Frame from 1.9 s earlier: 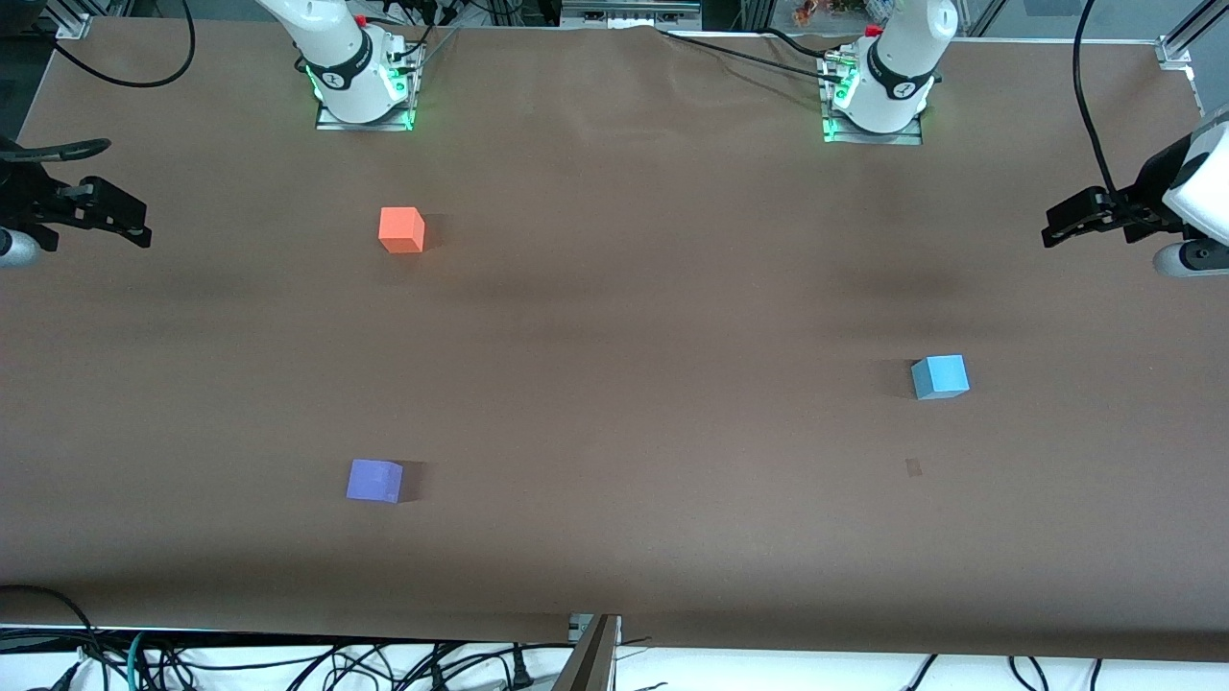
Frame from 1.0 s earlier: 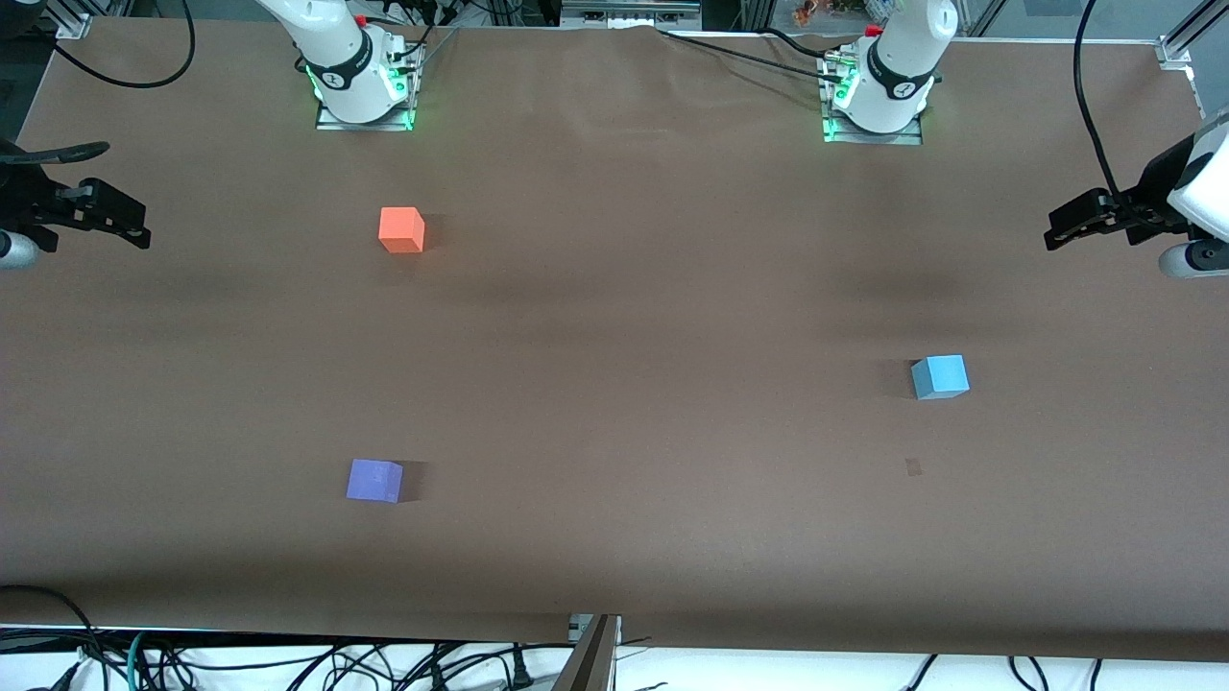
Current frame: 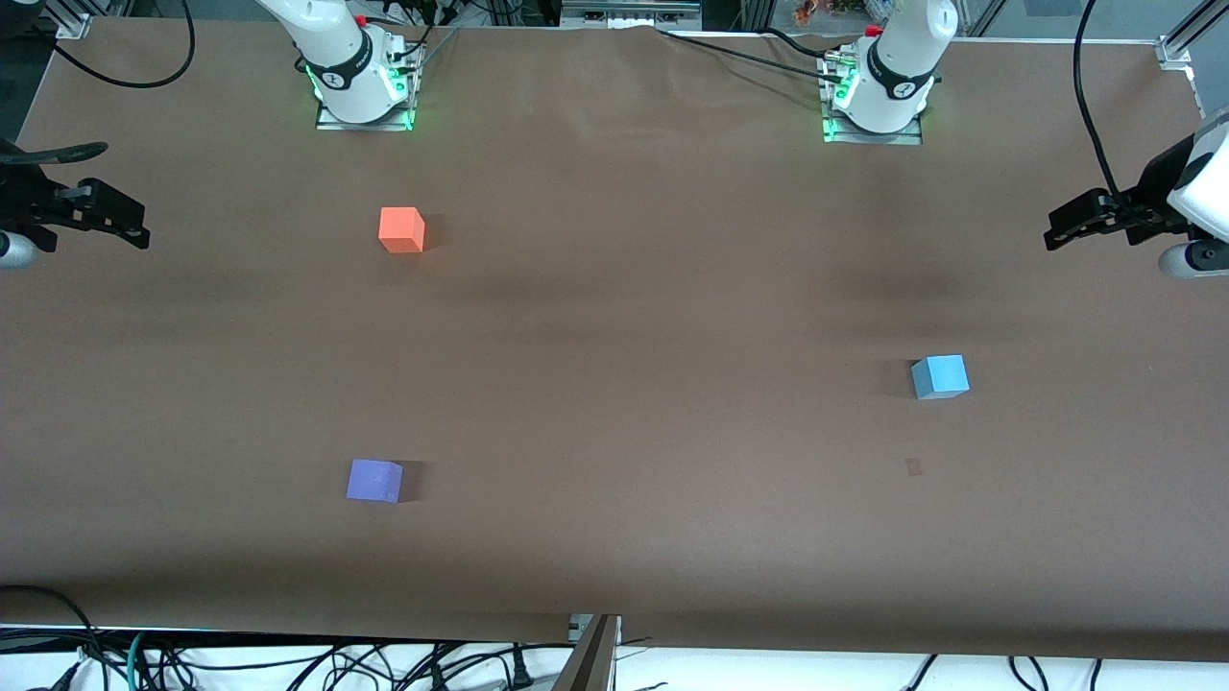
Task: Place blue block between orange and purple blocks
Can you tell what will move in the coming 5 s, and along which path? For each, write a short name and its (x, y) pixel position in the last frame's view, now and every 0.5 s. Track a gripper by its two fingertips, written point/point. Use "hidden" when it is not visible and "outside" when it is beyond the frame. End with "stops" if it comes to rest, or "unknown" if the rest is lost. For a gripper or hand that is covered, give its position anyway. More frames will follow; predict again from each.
robot's left gripper: (1050, 242)/(1126, 236) (1050, 242)/(1126, 236) (1048, 242)/(1124, 237) (1046, 242)/(1121, 238) (1045, 242)/(1121, 238) (1044, 242)/(1119, 239) (999, 275)/(1065, 272) (934, 339)/(990, 337) (914, 365)/(965, 363) (925, 376)/(974, 375) (922, 379)/(965, 379)

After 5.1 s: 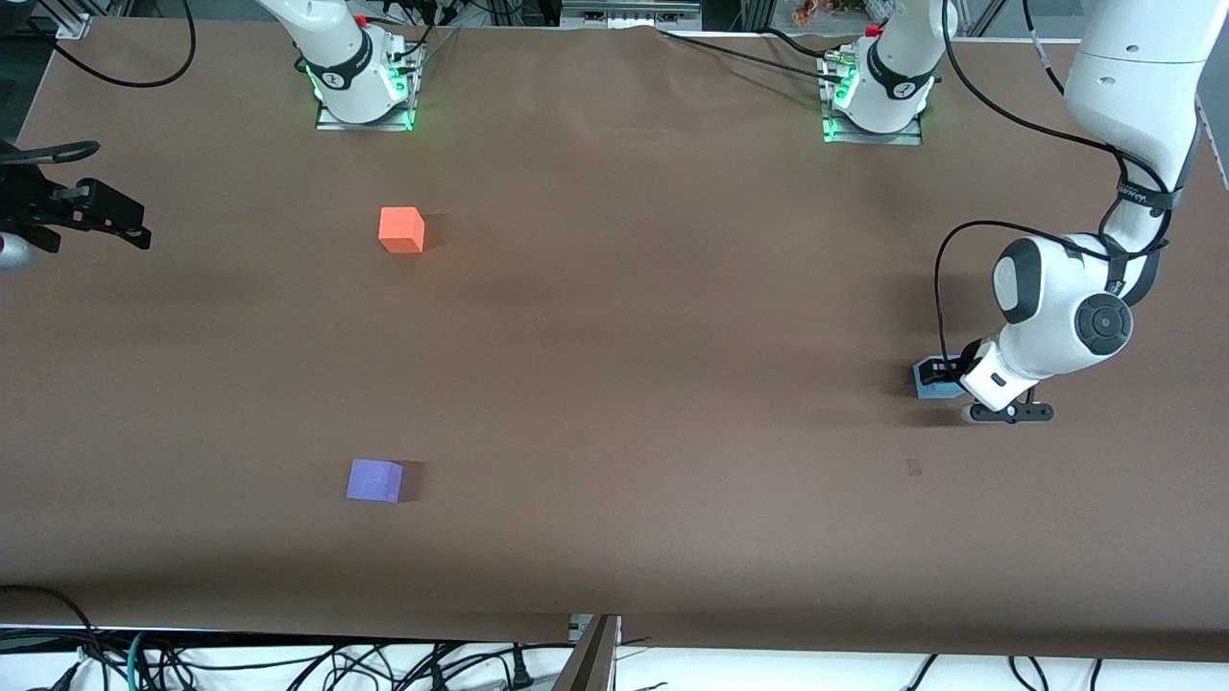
light blue block: (941, 376) (902, 380) (814, 386) hidden hidden (586, 365) (586, 365) (586, 365) (586, 365) (586, 365) (563, 378)
robot's left gripper: (924, 380)/(958, 380) (892, 384)/(923, 385) (751, 375)/(783, 377) (598, 351)/(629, 349) (565, 362)/(599, 357) (603, 385)/(657, 373) (712, 386)/(772, 368) (877, 294)/(949, 275) (1023, 263)/(1094, 245) (987, 285)/(1054, 270) (1011, 288)/(1081, 273)
robot's right gripper: (61, 244)/(144, 242) (60, 244)/(143, 242) (63, 246)/(146, 243) (82, 266)/(161, 263) (156, 311)/(224, 306) (308, 348)/(370, 340) (442, 365)/(499, 361) (521, 359)/(576, 357) (553, 369)/(605, 368) (560, 368)/(608, 366) (552, 377)/(583, 378)

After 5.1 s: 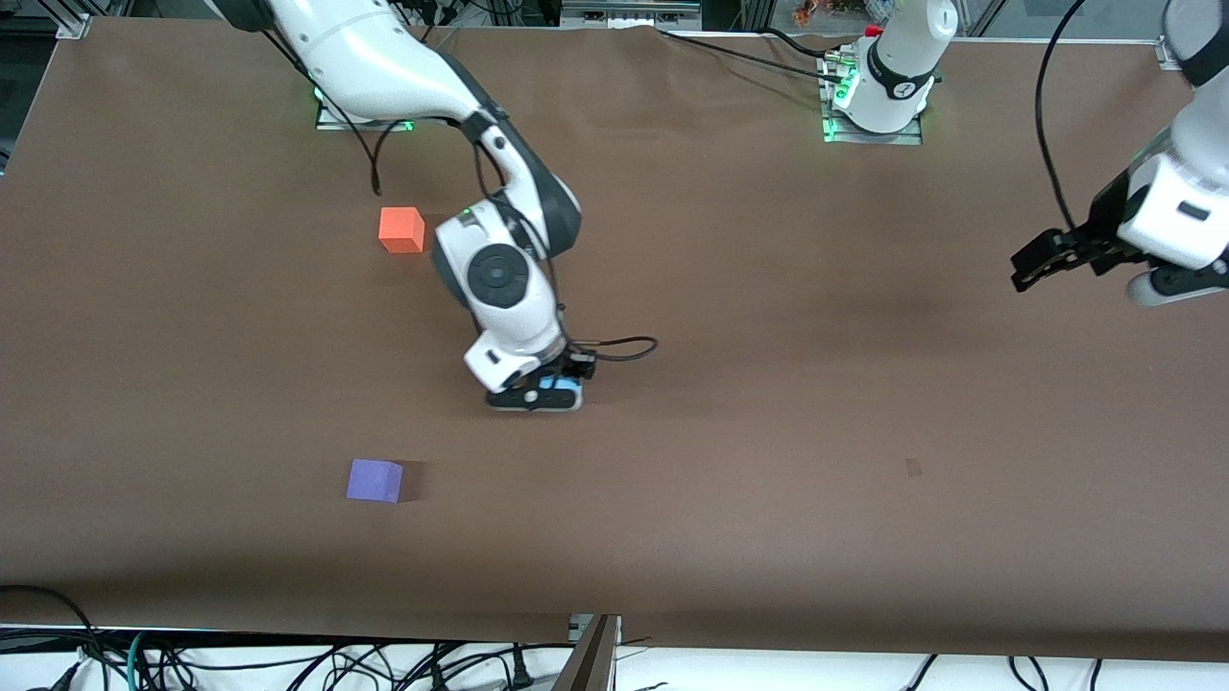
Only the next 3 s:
light blue block: (559, 380) (428, 377) (397, 364) (386, 349) stops
robot's left gripper: (1018, 284)/(1090, 268) (1063, 247)/(1143, 242) (1074, 250)/(1153, 246) (1062, 261)/(1140, 257) (1055, 259)/(1135, 258) (1044, 258)/(1125, 258) (1044, 258)/(1125, 258)
robot's right gripper: (541, 381)/(573, 382) (402, 379)/(435, 380) (366, 342)/(396, 343) (362, 339)/(392, 339) (329, 351)/(386, 348) (209, 311)/(278, 306) (139, 263)/(218, 258)

